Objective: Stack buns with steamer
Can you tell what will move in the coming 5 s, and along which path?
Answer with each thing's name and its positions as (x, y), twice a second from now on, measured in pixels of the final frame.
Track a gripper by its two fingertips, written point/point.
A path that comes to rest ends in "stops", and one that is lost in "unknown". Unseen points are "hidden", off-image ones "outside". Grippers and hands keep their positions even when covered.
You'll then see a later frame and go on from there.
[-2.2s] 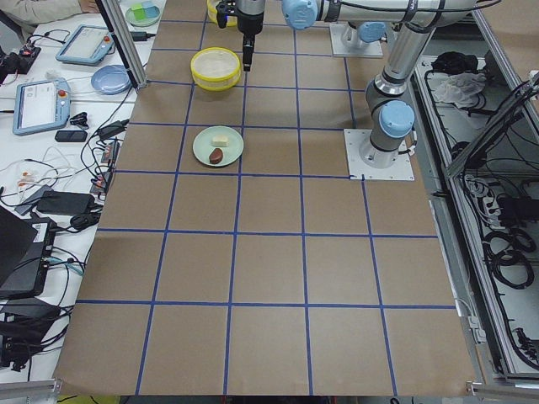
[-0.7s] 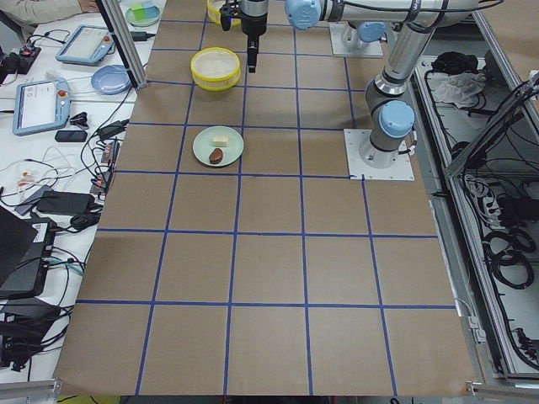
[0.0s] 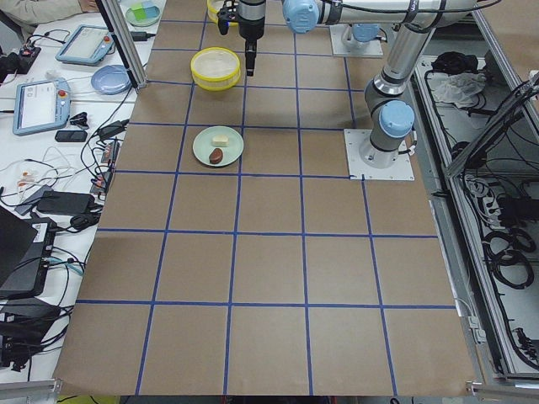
pale cream bun: (220, 141) (220, 141) (220, 141) (220, 141) (220, 141) (218, 138) (212, 127) (205, 115) (209, 100) (216, 84) (223, 68)
robot's left gripper: (250, 76)/(251, 59) (248, 90)/(250, 71) (233, 117)/(235, 98) (222, 132)/(224, 117) (219, 138)/(221, 123) (219, 143)/(221, 130) (219, 144)/(220, 135) (208, 126)/(208, 123) (198, 74)/(197, 72) (208, 60)/(207, 59) (216, 65)/(216, 63)
robot's right gripper: outside outside outside outside outside outside (229, 2)/outside (229, 3)/outside (229, 3)/(229, 1) (229, 1)/(229, 1) outside

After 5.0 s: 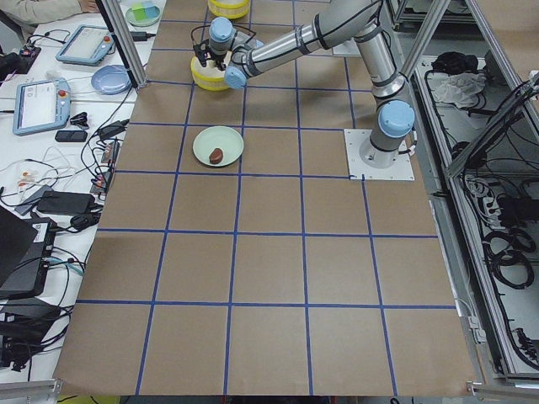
yellow steamer tier: (229, 4) (230, 2) (229, 1) (228, 0) (224, 10) (220, 26) (215, 42) (214, 49) (215, 52) stops
robot's left gripper: (217, 65)/(216, 63) (220, 70)/(211, 53) (220, 70)/(211, 52) (214, 71)/(207, 51) (212, 93)/(208, 74) (212, 122)/(214, 104) (212, 149)/(220, 132) (215, 159)/(223, 144) (218, 159)/(223, 151) (217, 155)/(218, 152) (214, 151)/(214, 148)
robot's right gripper: outside outside outside outside outside (226, 7)/(227, 6) (222, 34)/(222, 33) (222, 41)/(222, 40) stops

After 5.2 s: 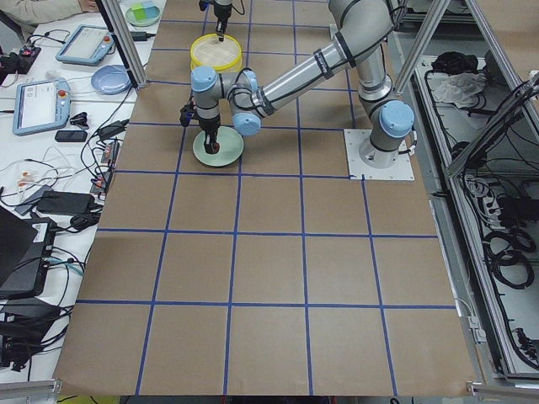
brown bun: (213, 147) (212, 140) (212, 133) (211, 129) (211, 129) (211, 129) (209, 100) (206, 71) (216, 55) hidden hidden
robot's left gripper: (213, 149)/(214, 147) (213, 145)/(213, 143) (211, 136)/(211, 134) (213, 130)/(213, 128) (213, 132)/(213, 130) (212, 131)/(212, 129) (204, 104)/(203, 102) (196, 67)/(195, 65) (204, 52)/(202, 50) (213, 52)/(210, 49) (217, 50)/(206, 36)
robot's right gripper: (223, 45)/(224, 44) (222, 45)/(223, 44) (222, 46)/(223, 45) (222, 45)/(223, 44) (222, 46)/(224, 42) (220, 36)/(224, 28) (243, 13)/(245, 2) outside stops

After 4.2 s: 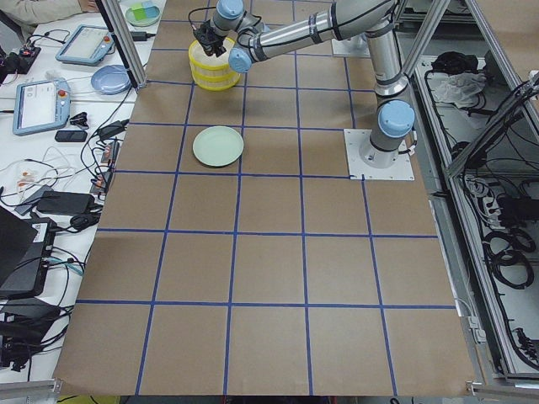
robot's left gripper: (209, 51)/(207, 48) (214, 52)/(210, 46) (218, 49)/(204, 32) (216, 49)/(203, 30) (215, 66)/(206, 48) (229, 79)/(225, 63) (248, 66)/(243, 50) (244, 65)/(244, 48) (246, 64)/(246, 47) stops

